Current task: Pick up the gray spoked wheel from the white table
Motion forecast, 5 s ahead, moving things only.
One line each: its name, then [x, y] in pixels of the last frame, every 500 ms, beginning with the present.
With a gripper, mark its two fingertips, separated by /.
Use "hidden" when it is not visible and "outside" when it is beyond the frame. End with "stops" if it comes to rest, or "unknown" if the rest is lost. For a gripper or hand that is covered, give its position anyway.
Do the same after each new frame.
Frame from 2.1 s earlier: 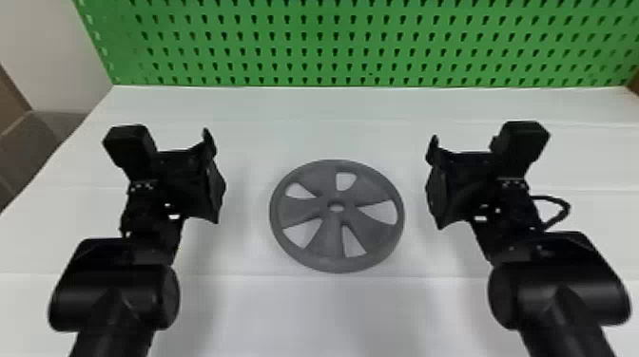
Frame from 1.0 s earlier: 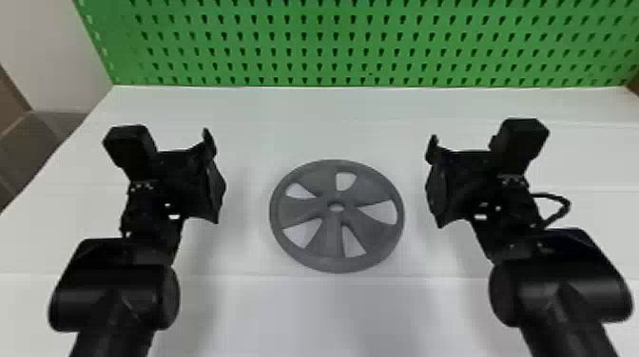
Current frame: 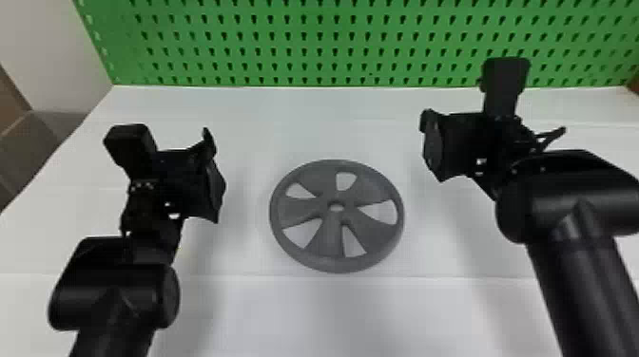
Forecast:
robot's left gripper: [159, 137]/[211, 133] [160, 135]/[212, 132] [160, 136]/[211, 133] [161, 136]/[211, 133] [162, 135]/[213, 134] [166, 132]/[217, 132] [168, 132]/[219, 131] [168, 130]/[219, 130] [173, 128]/[224, 129] [176, 125]/[227, 127] [177, 124]/[227, 126]
robot's right gripper: [428, 114]/[482, 112] [432, 100]/[486, 96] [431, 114]/[484, 111] [439, 135]/[492, 132] [437, 155]/[488, 152] [436, 167]/[486, 164] [436, 173]/[486, 171] [429, 180]/[478, 180] [408, 187]/[456, 186] [389, 187]/[436, 185] [379, 186]/[426, 184]

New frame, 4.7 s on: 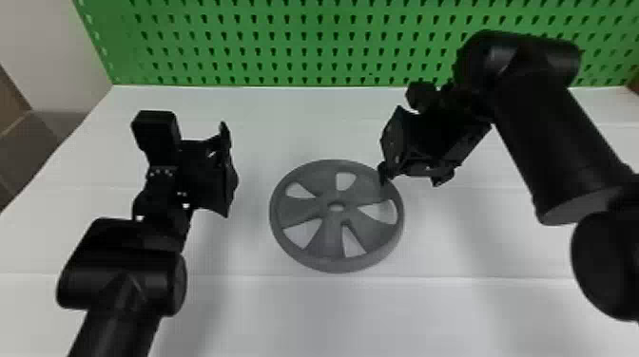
robot's right gripper: [383, 187]/[430, 185] [378, 186]/[425, 183] [379, 184]/[426, 181] [380, 184]/[427, 182] [382, 198]/[428, 197] [394, 205]/[440, 205] [387, 207]/[432, 207] [380, 210]/[422, 208] [380, 217]/[418, 215] [386, 214]/[413, 212] [391, 212]/[412, 210]

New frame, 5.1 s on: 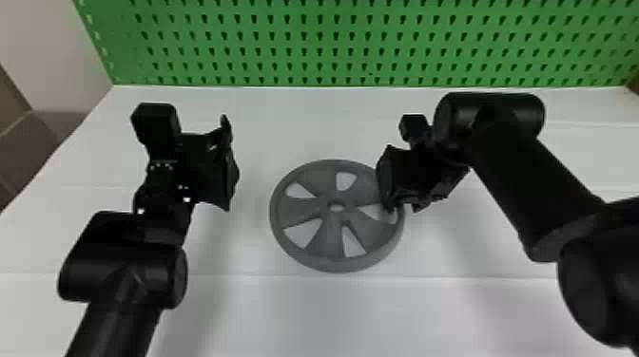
gray spoked wheel: [336, 214] [336, 214] [343, 218] [344, 219] [341, 191] [338, 164] [335, 136] [345, 112] [354, 88] [364, 78] [373, 82]
robot's right gripper: [391, 212]/[412, 210] [396, 212]/[410, 211] [402, 212]/[407, 211] [403, 211]/[408, 210] [402, 205]/[406, 205] [397, 166]/[401, 166] [395, 136]/[400, 136] [399, 105]/[404, 105] [418, 88]/[422, 88] [434, 81]/[439, 81] [449, 86]/[454, 86]

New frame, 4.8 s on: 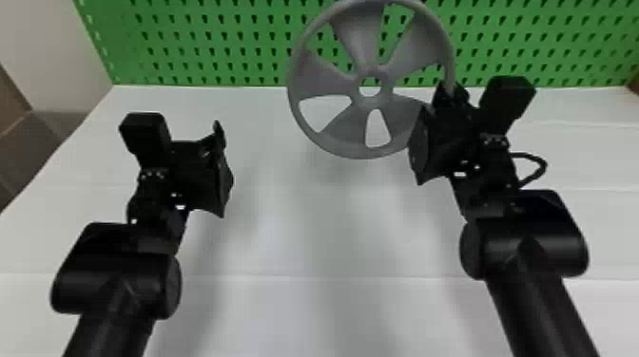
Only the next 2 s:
gray spoked wheel: [370, 77] [378, 90] [380, 97] [379, 100] [379, 103]
robot's right gripper: [444, 82]/[450, 83] [451, 95]/[457, 95] [456, 101]/[462, 101] stops

